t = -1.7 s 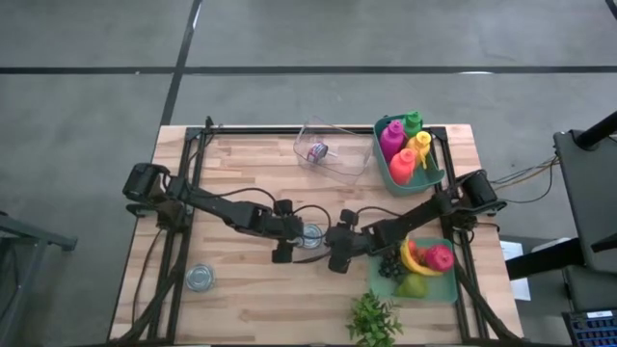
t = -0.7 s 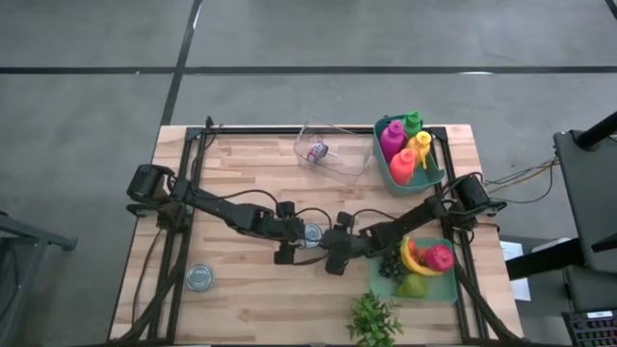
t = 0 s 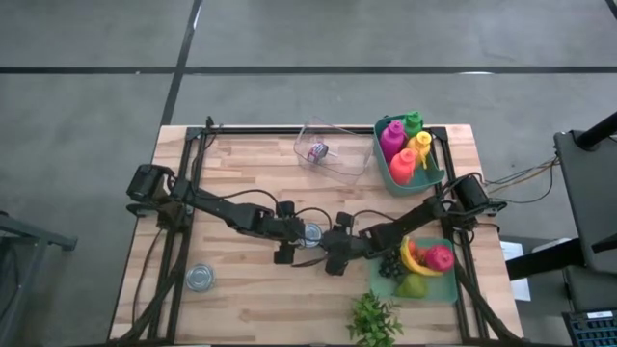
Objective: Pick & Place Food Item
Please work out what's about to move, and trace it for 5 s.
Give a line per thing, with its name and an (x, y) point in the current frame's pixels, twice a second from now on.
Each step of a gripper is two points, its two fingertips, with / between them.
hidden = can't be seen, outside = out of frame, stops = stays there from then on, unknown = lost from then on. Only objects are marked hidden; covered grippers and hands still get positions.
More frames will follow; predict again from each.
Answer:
robot's left gripper: (298, 227)/(298, 244) (298, 226)/(297, 244) (298, 226)/(297, 244) (296, 226)/(295, 244) (293, 227)/(292, 245) (294, 226)/(293, 244) (288, 218)/(290, 236) (291, 221)/(302, 234) (295, 227)/(307, 240) (294, 224)/(306, 237) (299, 222)/(306, 238)
robot's right gripper: (318, 242)/(320, 233) (317, 242)/(319, 233) (317, 243)/(319, 234) (316, 244)/(317, 235) (307, 246)/(308, 236) (307, 245)/(308, 236) (318, 236)/(320, 227) (342, 215)/(347, 207) (349, 208)/(355, 200) stops

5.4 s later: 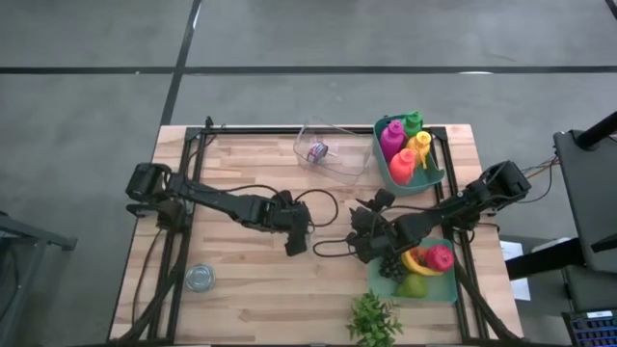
robot's left gripper: (300, 214)/(305, 232) (301, 202)/(308, 220) (293, 190)/(306, 204) (289, 190)/(301, 204) (289, 189)/(301, 204) (289, 190)/(301, 204) (294, 198)/(306, 212) (296, 209)/(310, 216) (291, 219)/(305, 224) stops
robot's right gripper: (350, 208)/(356, 200) (350, 208)/(356, 200) (355, 207)/(360, 198) (380, 210)/(382, 200) (388, 207)/(389, 199) stops

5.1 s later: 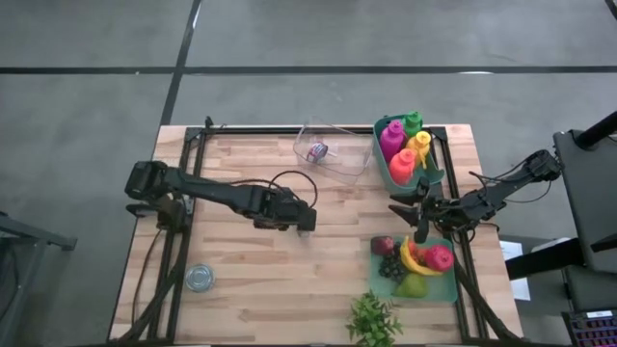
tin can with green and red label: (303, 227) (303, 227) (303, 227) (296, 227) (298, 227) (299, 227) (306, 214) (322, 176) (336, 149) hidden hidden
robot's left gripper: (287, 221)/(304, 222) (293, 219)/(311, 221) (293, 218)/(310, 220) (289, 225)/(306, 226) (294, 225)/(304, 225) (297, 225)/(305, 225) (301, 222)/(308, 223) (326, 171)/(333, 174) (332, 146)/(338, 147) (342, 146)/(349, 149) (333, 155)/(340, 157)

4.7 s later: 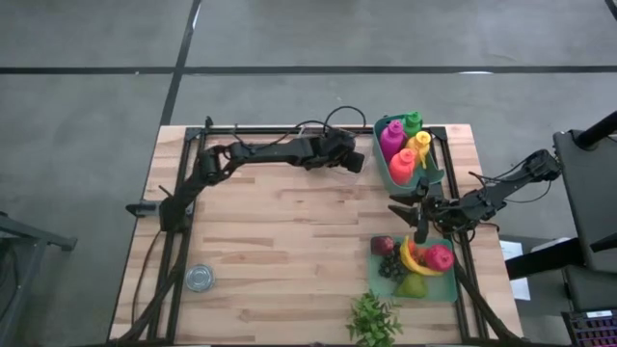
robot's left gripper: (341, 151)/(348, 154) (333, 156)/(340, 158) (333, 157)/(342, 160) (331, 156)/(344, 160) (332, 148)/(346, 153) (332, 151)/(345, 156) (325, 163)/(339, 174) (259, 203)/(276, 212) (221, 249)/(240, 250) (208, 282)/(227, 277) (209, 275)/(226, 271)

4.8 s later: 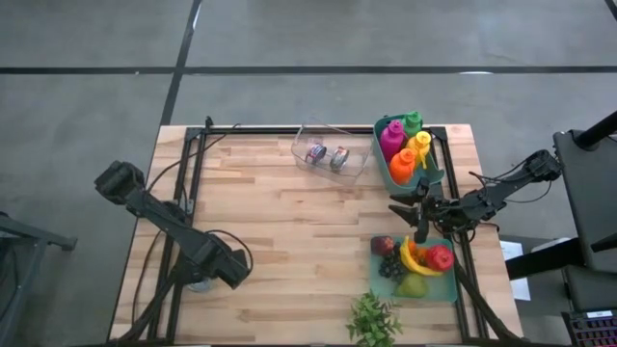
silver tin can: (200, 279) (206, 276) (217, 267) (231, 255) (246, 243) (252, 238) (252, 238) (257, 237) (287, 229) (316, 225) (317, 226)
robot's left gripper: (205, 276)/(223, 272) (213, 276)/(230, 271) (243, 252)/(258, 249) (277, 228)/(290, 229) (286, 225)/(300, 229) (268, 235)/(284, 238) (248, 236)/(264, 238) (254, 236)/(270, 237) (284, 227)/(298, 230) (315, 223)/(325, 231) (324, 218)/(332, 229)

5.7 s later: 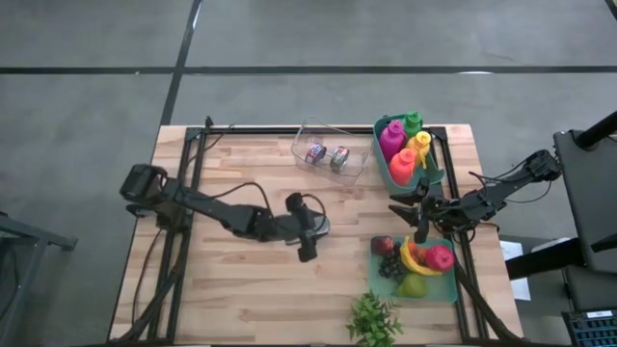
robot's left gripper: (323, 216)/(327, 233) (313, 222)/(314, 238) (304, 217)/(306, 226) (305, 218)/(307, 226) (307, 224)/(307, 232) (302, 224)/(302, 232) stops
robot's right gripper: (389, 206)/(389, 198) (389, 206)/(389, 198) (389, 206)/(389, 198) (389, 206)/(389, 198) (389, 212)/(389, 203) (380, 216)/(381, 207) (363, 213)/(366, 204) (352, 221)/(355, 212) (342, 225)/(344, 217) (336, 227)/(338, 219) (332, 229)/(334, 221)

